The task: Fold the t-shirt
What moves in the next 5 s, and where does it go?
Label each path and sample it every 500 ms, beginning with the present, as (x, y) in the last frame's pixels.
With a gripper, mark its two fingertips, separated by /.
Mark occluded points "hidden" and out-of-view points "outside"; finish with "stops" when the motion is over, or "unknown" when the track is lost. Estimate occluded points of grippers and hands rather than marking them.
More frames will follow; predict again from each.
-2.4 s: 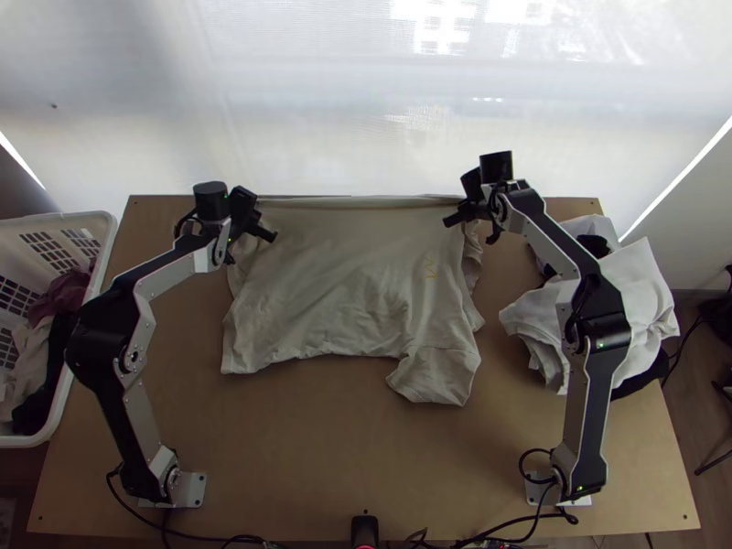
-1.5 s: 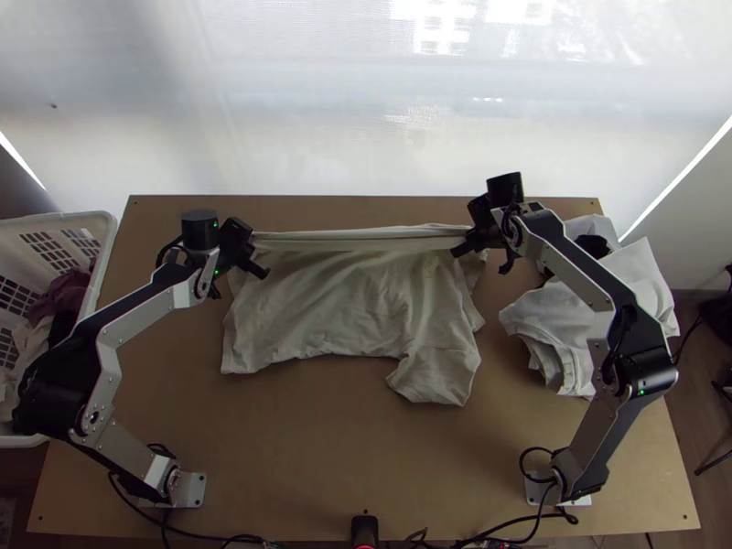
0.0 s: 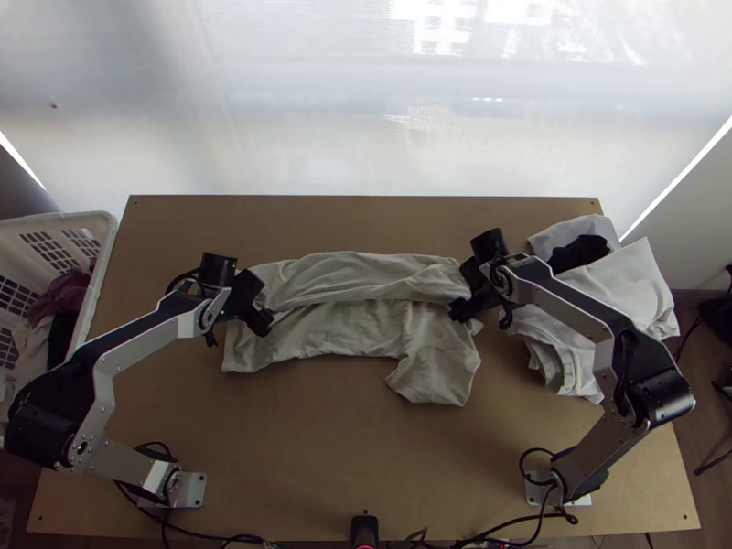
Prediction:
light beige t-shirt: (360, 317) (360, 317) (360, 317) (360, 317) (360, 317) (360, 317) (360, 316) (360, 315) (358, 318) (356, 326) (351, 347)
robot's left gripper: (246, 291)/(270, 315) (205, 263)/(235, 287) (217, 287)/(245, 313) (237, 336)/(254, 374) (248, 352)/(259, 391) (251, 348)/(262, 384) (248, 340)/(259, 372) (251, 344)/(259, 369) (253, 356)/(253, 356) (232, 373)/(232, 373) (223, 389)/(223, 389)
robot's right gripper: (458, 312)/(485, 295) (467, 299)/(500, 278) (456, 315)/(490, 291) (460, 388)/(485, 353) (460, 414)/(480, 377) (452, 411)/(472, 377) (445, 400)/(463, 371) (442, 389)/(455, 369) (449, 378)/(450, 377) (462, 391)/(462, 390) (475, 414)/(475, 413)

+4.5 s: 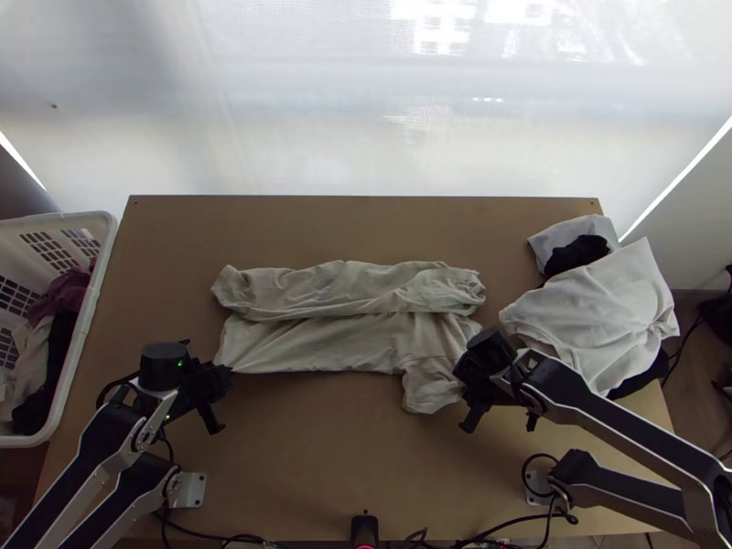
light beige t-shirt: (356, 326) (351, 347) (351, 337) (349, 324) (349, 318) stops
robot's left gripper: (232, 373)/(232, 373) (223, 389)/(223, 389) (225, 342)/(225, 342) (228, 300)/(228, 300) (231, 300)/(231, 300) (234, 306)/(234, 306) (237, 309)/(237, 309) (209, 287)/(231, 315) (173, 258)/(203, 288) (219, 282)/(235, 296) (217, 305)/(217, 305)
robot's right gripper: (462, 391)/(462, 390) (475, 414)/(475, 413) (469, 379)/(470, 378) (463, 333)/(464, 332) (467, 320)/(467, 320) (468, 314)/(469, 313) (463, 312)/(464, 311) (461, 311)/(482, 297) (461, 301)/(485, 286) (437, 306)/(451, 295) (410, 313)/(411, 311)

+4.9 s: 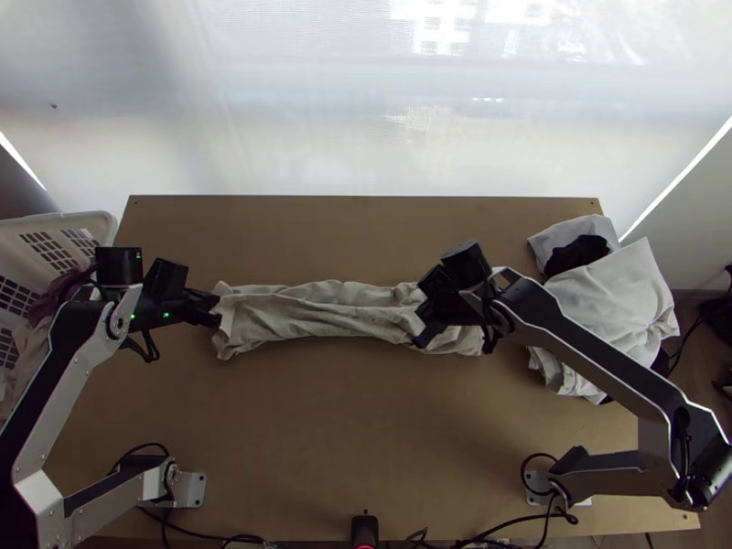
light beige t-shirt: (349, 317) (349, 317) (349, 317) (349, 317) (349, 317) (349, 317) (349, 317) (350, 316) (350, 316) (351, 313) (364, 309)
robot's left gripper: (219, 301)/(220, 301) (210, 319)/(219, 318) (200, 334)/(221, 322) (207, 331)/(225, 316) (221, 325)/(234, 308) (212, 330)/(225, 315) (213, 335)/(226, 322) (225, 331)/(238, 317) (240, 323)/(242, 321) (245, 305)/(246, 305) (294, 285)/(294, 285)
robot's right gripper: (414, 313)/(418, 309) (395, 316)/(395, 316) (387, 314)/(387, 313) (383, 311)/(383, 311) (389, 312)/(389, 312) stops

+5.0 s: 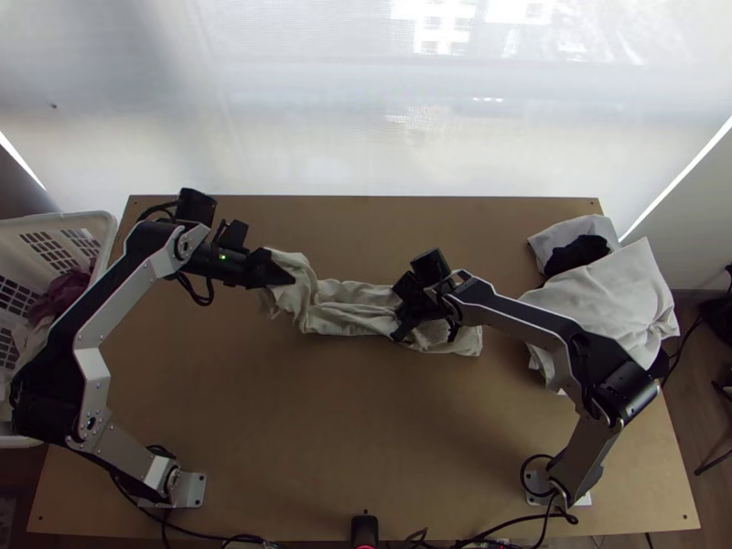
light beige t-shirt: (364, 309) (392, 309) (409, 312) (420, 314) (421, 319) (425, 322) (429, 325) stops
robot's left gripper: (294, 285)/(294, 285) (360, 283)/(360, 283) (415, 300)/(415, 300) (452, 317)/(454, 317) (453, 326)/(474, 333) (474, 304)/(494, 310) (402, 271)/(424, 282) (369, 262)/(381, 269) (400, 311)/(400, 311) (389, 318)/(389, 318) (373, 313)/(373, 313)
robot's right gripper: (394, 314)/(394, 314) (414, 294)/(414, 294) (472, 281)/(472, 281) (501, 283)/(501, 283) (509, 286)/(509, 286) (514, 285)/(514, 285) (474, 300)/(474, 300) (430, 309)/(430, 309) (416, 315)/(416, 315) (438, 310)/(438, 310) (476, 297)/(476, 297)

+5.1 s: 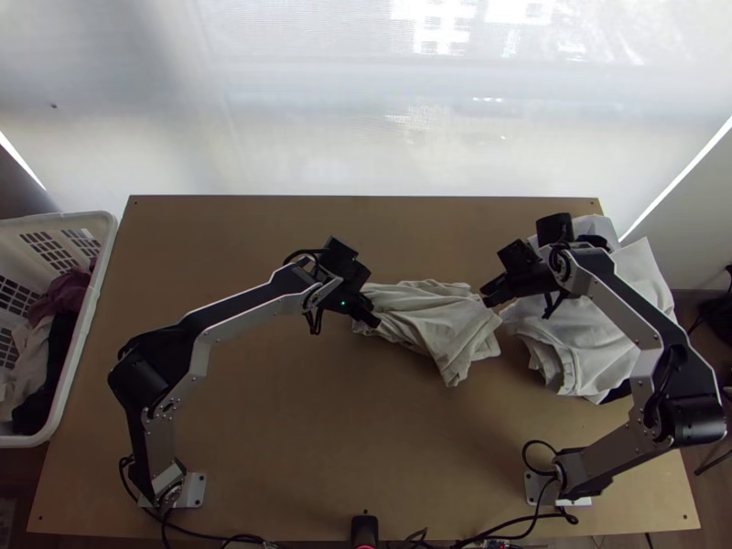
light beige t-shirt: (431, 323) (431, 323) (431, 323) (431, 323) (431, 323) (431, 323) (434, 323) (441, 328) (445, 335) (449, 341) (450, 342)
robot's left gripper: (371, 310)/(371, 310) (346, 294)/(363, 305) (336, 306)/(358, 309) (336, 309)/(354, 302) (345, 308)/(362, 299) (352, 310)/(369, 302) (363, 320)/(376, 315) (382, 346)/(384, 346) (402, 378)/(403, 377) (396, 371)/(397, 371) (392, 366)/(393, 365)
robot's right gripper: (479, 291)/(479, 291) (460, 293)/(460, 293) (453, 296)/(453, 296) (455, 301)/(455, 301) (453, 306)/(453, 306) (454, 305)/(454, 305) (456, 307)/(456, 307) (458, 313)/(458, 313) (455, 335)/(456, 334) (446, 391)/(470, 357) (452, 391)/(475, 353)

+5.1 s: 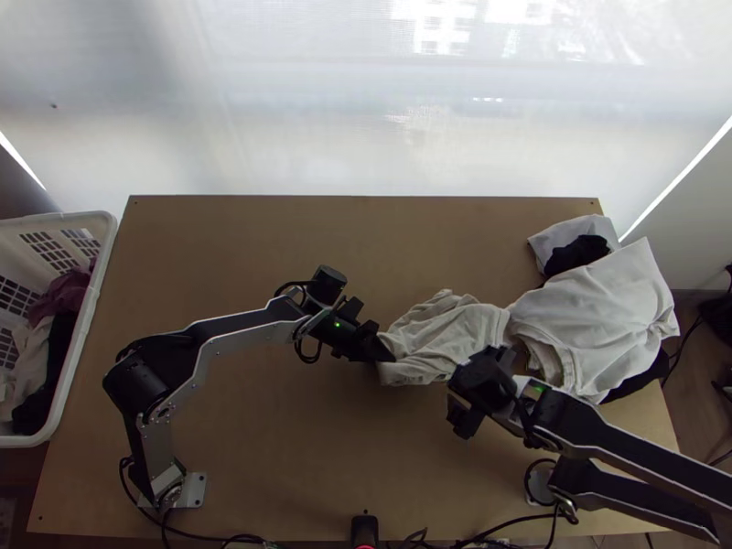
light beige t-shirt: (450, 342) (450, 342) (447, 341) (445, 341) (446, 343) (447, 343) (448, 346) (448, 348) (449, 348) (456, 343) (469, 327)
robot's left gripper: (392, 366)/(393, 366) (394, 365)/(395, 364) (392, 364)/(393, 363) (391, 374)/(392, 373) (392, 373)/(394, 372) (395, 375)/(396, 374) (400, 385)/(401, 384) (401, 386)/(402, 386) (395, 391)/(414, 386) (352, 309)/(364, 293) (315, 288)/(324, 268)
robot's right gripper: (447, 397)/(469, 357) (411, 413)/(424, 371) (402, 392)/(415, 353) (404, 375)/(420, 337) (406, 389)/(421, 349) (401, 397)/(413, 358) (399, 394)/(410, 356) (402, 383)/(408, 360) (408, 368)/(409, 364) (419, 356)/(421, 351) (444, 313)/(448, 309)

